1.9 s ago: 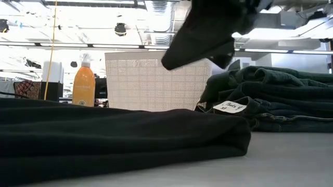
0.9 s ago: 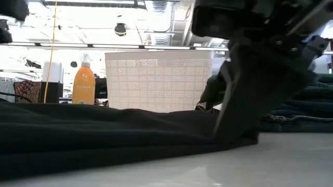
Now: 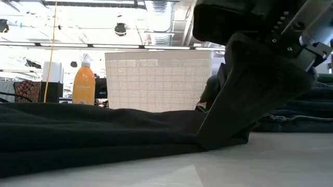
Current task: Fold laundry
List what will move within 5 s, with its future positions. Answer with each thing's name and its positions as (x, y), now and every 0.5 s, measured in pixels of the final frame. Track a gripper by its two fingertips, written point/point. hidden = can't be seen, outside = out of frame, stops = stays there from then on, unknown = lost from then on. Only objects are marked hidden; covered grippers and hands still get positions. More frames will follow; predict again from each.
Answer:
black garment: (109, 137) (107, 133) (107, 133) (107, 133) (107, 133) (107, 134) (115, 135) (128, 137) (135, 139) (139, 138) (144, 137)
robot's left gripper: outside outside (26, 58)/(23, 57) (47, 93)/(36, 90) (48, 109)/(37, 108) (46, 112)/(35, 111) (42, 114)/(31, 112) (40, 115)/(28, 113) (13, 124)/outside (29, 124)/(17, 123) (44, 120)/(32, 120)
robot's right gripper: (197, 142)/(197, 142) (244, 81)/(241, 85) (197, 65)/(202, 75) (180, 88)/(197, 106) (172, 81)/(188, 104) (153, 110)/(172, 128) (181, 134)/(184, 136) (214, 96)/(220, 101) (236, 79)/(249, 97) (268, 139)/(282, 146) outside

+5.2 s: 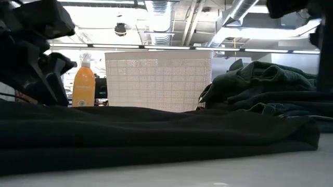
black garment: (146, 137) (146, 137) (161, 146) (163, 147) (139, 141) (134, 124) (135, 103) (152, 104) (173, 110) (194, 116) (198, 114)
robot's left gripper: (59, 110)/(48, 109) (125, 57)/(119, 50) (137, 175)/outside (113, 170)/(91, 184) (115, 73)/(106, 72) (101, 85)/(95, 85) (78, 119)/(72, 121) (192, 127)/(194, 126) (180, 80)/(179, 79) (152, 130)/(151, 131) (169, 111)/(168, 111)
robot's right gripper: (332, 82)/(328, 93) (297, 93)/(301, 98) (274, 110)/(287, 122) (260, 102)/(278, 121) (220, 109)/(240, 128) (183, 107)/(205, 124) (183, 119)/(185, 120) outside outside outside (191, 35)/(192, 39)

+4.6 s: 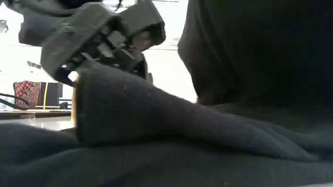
black garment: (198, 117) (198, 113) (190, 113) (177, 114) (172, 116) (155, 129) (152, 132) (153, 132) (161, 126) (199, 95) (237, 63)
robot's left gripper: (164, 136)/(164, 138) (152, 96)/(150, 95) (100, 100)/(95, 98) (98, 119)/(93, 119) (101, 122)/(97, 122) (103, 125)/(99, 125) (98, 54)/(95, 50) (111, 65)/(108, 60) (111, 73)/(108, 67) (98, 132)/(96, 134) (87, 77)/(85, 74)
robot's right gripper: outside (189, 37)/(190, 41) (170, 55)/(172, 59) outside/(154, 19) (174, 32)/(183, 63) (57, 96)/(91, 104) outside/(172, 24) (209, 75)/(229, 105) (217, 105)/(244, 135) (162, 105)/(179, 125) (207, 41)/(208, 48)

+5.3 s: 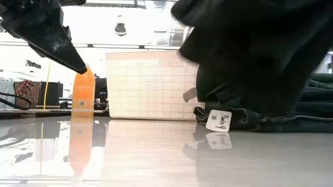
black garment: (260, 44) (267, 12) (271, 4) (274, 3) (278, 2) (284, 48) (281, 65) (280, 65) (281, 65) (282, 64) (246, 40)
folded blue jeans: (276, 111) (276, 111) (276, 111) (276, 111) (276, 111) (276, 111) (276, 111) (276, 111) (275, 111) (268, 112) (203, 111)
folded green garment: (266, 81) (266, 81) (266, 81) (266, 81) (266, 81) (265, 82) (263, 82) (263, 82) (262, 82) (251, 79) (181, 42)
robot's left gripper: (85, 71)/(83, 67) (88, 68)/(87, 64) (91, 68)/(90, 65) (99, 73)/(100, 69) (107, 78)/(109, 76) (119, 75)/(122, 71) (126, 77)/(129, 73) (126, 77)/(128, 74) (151, 57)/(153, 56) (172, 49)/(174, 46) (157, 35)/(157, 30)
robot's right gripper: outside outside outside outside outside (291, 30)/(286, 32) (254, 70)/(248, 69) (275, 62)/(254, 61) (269, 73)/(257, 70) (289, 104)/(272, 100) (237, 95)/(226, 102)

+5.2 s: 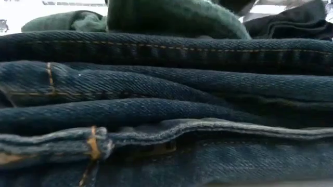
black garment: (224, 29) (224, 29) (214, 29) (220, 29) (224, 29) (224, 29) (224, 29) (224, 29) (226, 26) (223, 17) (213, 9)
folded blue jeans: (166, 110) (166, 110) (166, 110) (166, 110) (166, 110) (166, 110) (166, 110) (166, 110) (167, 110) (166, 108) (165, 100)
folded green garment: (146, 22) (148, 22) (148, 22) (148, 22) (149, 22) (151, 22) (151, 22) (151, 22) (152, 22) (156, 19) (175, 12)
robot's left gripper: (149, 13)/(149, 5) outside (134, 49)/(130, 42) (109, 16)/(103, 5) (155, 37)/(155, 34) (145, 53)/(145, 50) (102, 25)/(104, 16) (37, 57)/(41, 41) (6, 104)/(13, 81) (29, 145)/(47, 108) (71, 138)/(86, 112)
robot's right gripper: (213, 62)/(202, 75) outside outside/(292, 53) outside outside outside outside (309, 54)/(319, 77) outside (308, 115)/(329, 158) (256, 120)/(270, 156)

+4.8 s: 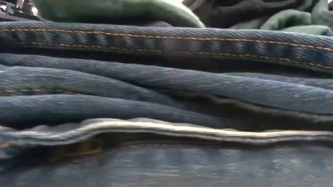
black garment: (213, 9) hidden hidden hidden hidden hidden hidden hidden (166, 16) (166, 34) hidden
folded blue jeans: (164, 105) (167, 93) (171, 80) (172, 70) (180, 35) (180, 8) hidden hidden (164, 60) hidden hidden
folded green garment: (159, 15) (200, 9) (241, 4) hidden hidden hidden hidden hidden (165, 37) (165, 52) hidden
robot's left gripper: (63, 137)/(80, 107) (89, 134)/(95, 123) (103, 99)/(104, 96) (109, 79)/(110, 77) (125, 41)/(125, 39) outside outside outside (151, 41)/(151, 40) (149, 66)/(149, 66) (136, 67)/(139, 68)
robot's right gripper: (271, 119)/(285, 158) (249, 117)/(257, 138) (233, 93)/(236, 104) (230, 63)/(230, 74) (225, 18)/(224, 29) outside outside outside (171, 38)/(173, 40) (173, 62)/(176, 63) (180, 72)/(186, 73)

